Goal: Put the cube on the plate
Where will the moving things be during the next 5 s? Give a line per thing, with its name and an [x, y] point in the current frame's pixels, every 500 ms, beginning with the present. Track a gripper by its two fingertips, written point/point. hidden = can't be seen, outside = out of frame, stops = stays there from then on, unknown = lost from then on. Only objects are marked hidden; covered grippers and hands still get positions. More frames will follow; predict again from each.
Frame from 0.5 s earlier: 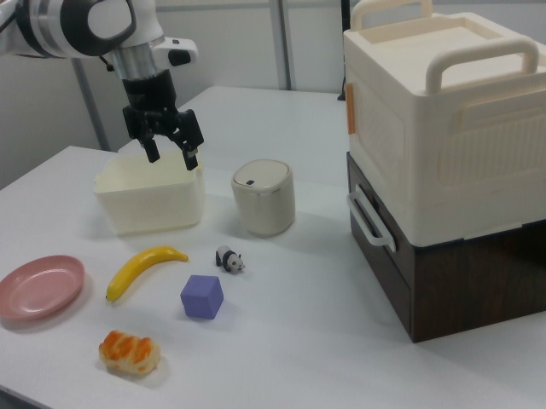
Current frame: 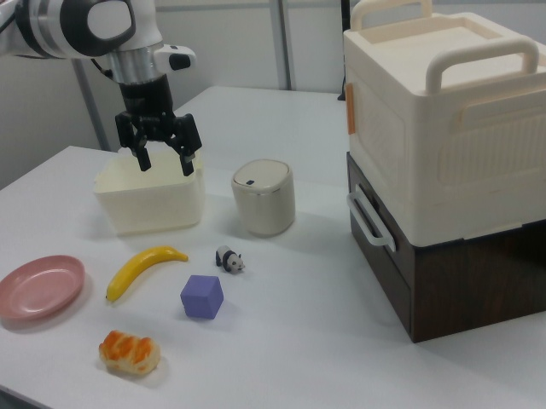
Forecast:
purple cube: [202, 297] [202, 297] [202, 297] [202, 297] [202, 297] [186, 289] [168, 281] [127, 283] [79, 289] [31, 294] [26, 295]
gripper: [188, 173]/[149, 169] [188, 174]/[149, 170] [186, 184]/[149, 178] [176, 234]/[140, 229] [205, 276]/[169, 273] [224, 299]/[193, 298] [196, 285]/[174, 286] [104, 263]/[81, 268] [46, 268]/[14, 278] [62, 235]/[27, 242] [154, 195]/[122, 197]

